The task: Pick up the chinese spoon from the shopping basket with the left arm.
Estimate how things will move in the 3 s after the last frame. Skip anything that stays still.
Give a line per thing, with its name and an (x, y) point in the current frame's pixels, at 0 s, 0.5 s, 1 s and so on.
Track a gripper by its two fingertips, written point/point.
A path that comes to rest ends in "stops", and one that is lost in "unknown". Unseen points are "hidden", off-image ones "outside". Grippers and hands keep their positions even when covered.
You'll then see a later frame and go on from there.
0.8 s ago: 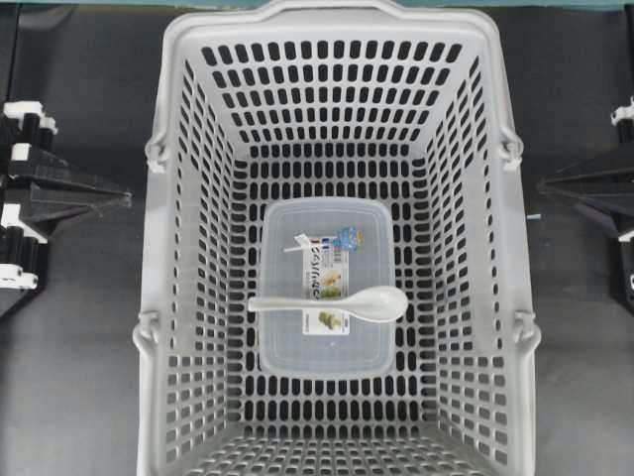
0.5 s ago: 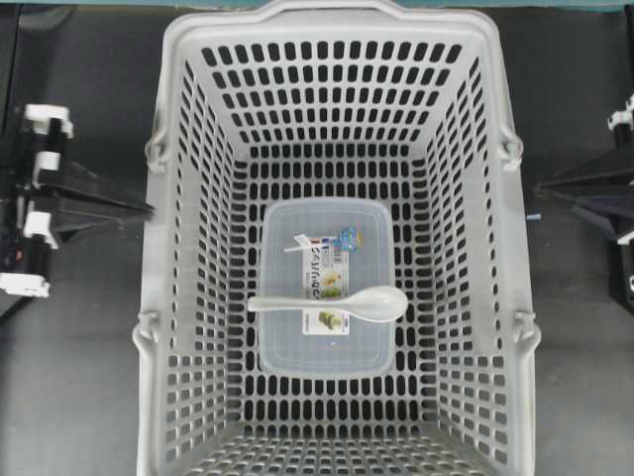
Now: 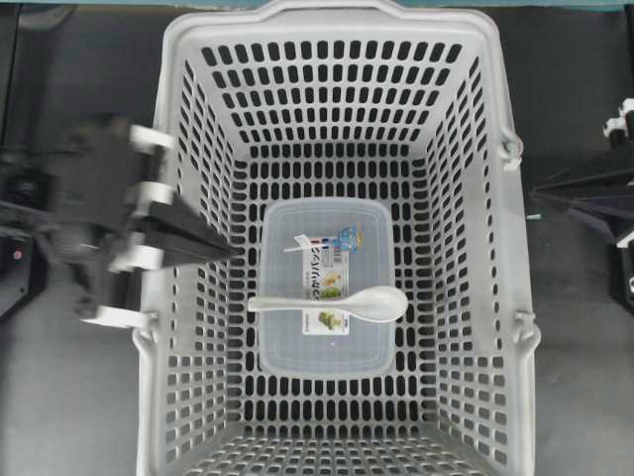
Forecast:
white chinese spoon: (337, 303) (337, 303) (337, 303) (337, 303) (337, 303) (338, 300) (350, 286)
robot's left gripper: (230, 248)/(229, 256) (299, 272)/(298, 279) (317, 253)/(312, 329) (338, 279)/(334, 345) (323, 279)/(320, 335) (325, 295)/(325, 310) (341, 269)/(340, 288)
robot's right gripper: (539, 197)/(537, 183) (538, 225)/(533, 163) (542, 234)/(535, 155) stops

